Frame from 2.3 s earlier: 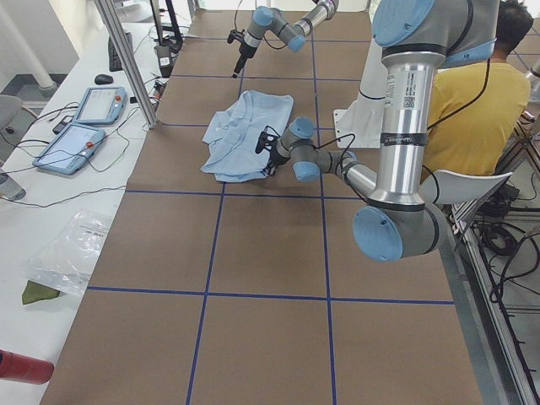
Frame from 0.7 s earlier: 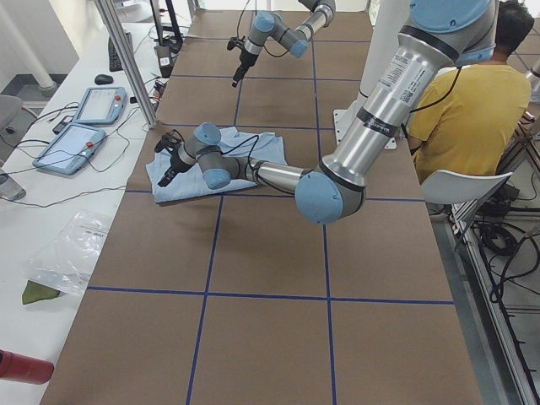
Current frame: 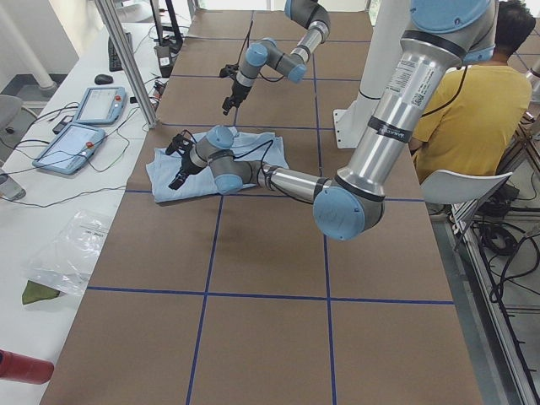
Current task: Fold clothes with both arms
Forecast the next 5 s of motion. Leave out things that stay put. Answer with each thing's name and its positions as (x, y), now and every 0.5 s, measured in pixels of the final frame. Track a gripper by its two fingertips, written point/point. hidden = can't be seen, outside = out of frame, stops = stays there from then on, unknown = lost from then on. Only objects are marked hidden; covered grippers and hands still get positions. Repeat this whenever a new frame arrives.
light blue shirt: (214, 164) (214, 164) (214, 164) (214, 164) (214, 164) (214, 164) (214, 164) (214, 164) (214, 164) (222, 156) (236, 142)
robot's right gripper: (226, 115)/(236, 108) (228, 123)/(237, 117) (227, 129)/(234, 125) (226, 131)/(233, 127) (227, 131)/(233, 127) (228, 132)/(234, 128) (229, 133)/(235, 128) (229, 133)/(236, 129) (232, 132)/(233, 131) (238, 121)/(238, 121) (253, 107)/(253, 106)

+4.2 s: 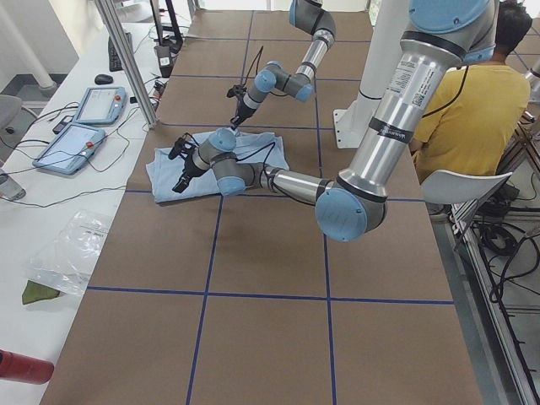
light blue shirt: (214, 164) (229, 150) (242, 137) stops
robot's right gripper: (233, 129)/(233, 129) (245, 113)/(245, 113) (258, 104)/(258, 104) (258, 104)/(261, 102) (242, 114)/(249, 105) (243, 125)/(246, 111) (247, 130)/(248, 114) (247, 131)/(247, 114) (247, 129)/(247, 112) (244, 112)/(243, 95) (250, 93)/(249, 76)

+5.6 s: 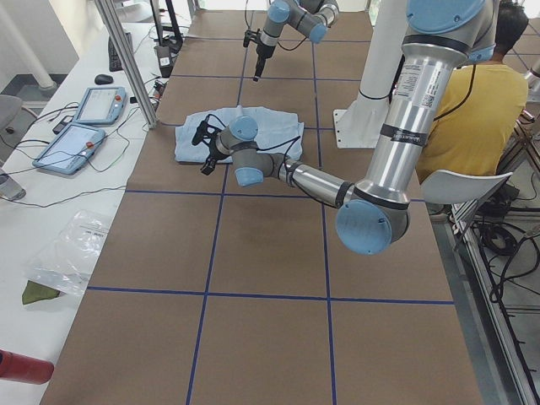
robot's left gripper: (202, 170)/(211, 151) (257, 150)/(261, 129) (286, 154)/(284, 135) (296, 158)/(294, 143) (296, 159)/(294, 147) (295, 151)/(295, 150) (295, 148)/(295, 148) (293, 146)/(293, 146) stops
robot's right gripper: (255, 81)/(257, 70) (258, 79)/(262, 72) (259, 80)/(263, 74) (260, 81)/(264, 75) (260, 82)/(264, 75) (265, 86)/(270, 80) (282, 100)/(291, 96) (288, 116)/(299, 112) (291, 123)/(301, 118) stops

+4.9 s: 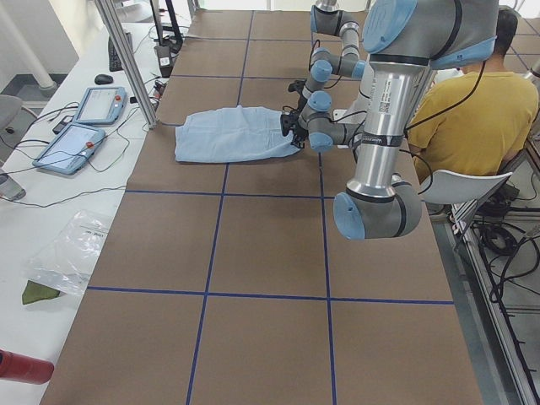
light blue shirt: (238, 135) (238, 135) (239, 134) (249, 131) (258, 128) (267, 125) (265, 128) (258, 133) (251, 137) (247, 136) (243, 135)
robot's left gripper: (293, 144)/(293, 144) (293, 144)/(293, 144) (294, 141)/(294, 141) (298, 124)/(298, 123) (309, 103)/(309, 103) (317, 97)/(317, 97) (292, 113)/(292, 113) (260, 127)/(260, 127) (239, 141)/(239, 141) (231, 145)/(231, 145) (219, 140)/(219, 140)
robot's right gripper: (292, 126)/(302, 122) (292, 127)/(297, 125) (293, 124)/(293, 124) (292, 111)/(292, 111) (306, 91)/(306, 91) (313, 81)/(313, 81) (289, 90)/(289, 90) (253, 107)/(253, 107) (240, 114)/(240, 113) (236, 117)/(236, 117) (231, 114)/(231, 114)

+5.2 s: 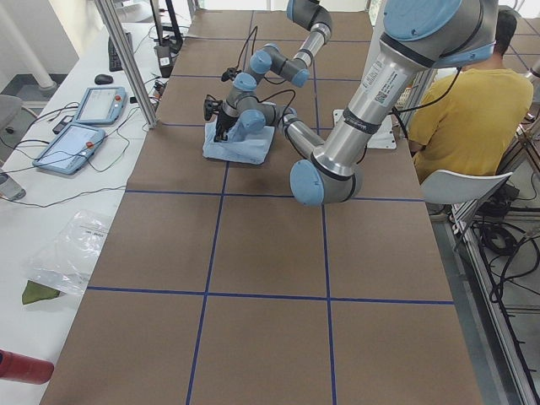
robot's left gripper: (216, 141)/(216, 141) (210, 151)/(211, 139) (211, 158)/(217, 143) (209, 159)/(216, 144) (209, 156)/(216, 140) (212, 155)/(219, 139) (220, 157)/(227, 140) (243, 156)/(251, 140) (233, 179)/(248, 164) (219, 228)/(237, 210) (227, 266)/(240, 241)
robot's right gripper: (229, 114)/(229, 113) (222, 113)/(228, 107) (233, 124)/(240, 113) (238, 133)/(244, 120) (217, 126)/(223, 114) (199, 116)/(206, 105) (205, 106)/(211, 95) (221, 71)/(223, 60) (238, 33)/(236, 23) (256, 10)/(254, 2) (278, 7)/outside

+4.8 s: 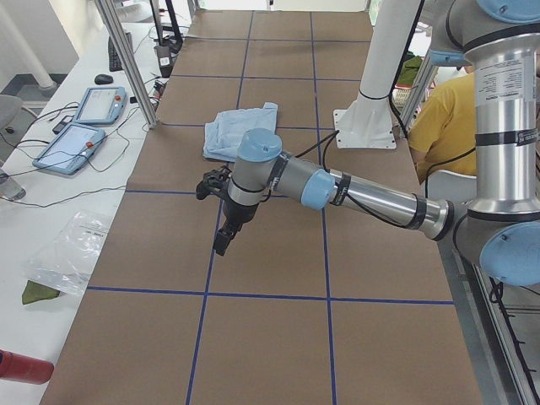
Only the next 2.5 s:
robot's left gripper: (221, 253)/(237, 231) (250, 285)/(259, 256) (271, 290)/(276, 260) (273, 292)/(278, 261) (273, 291)/(278, 261) (276, 295)/(280, 264)
robot's right gripper: (271, 6)/outside (283, 8)/(283, 1) stops

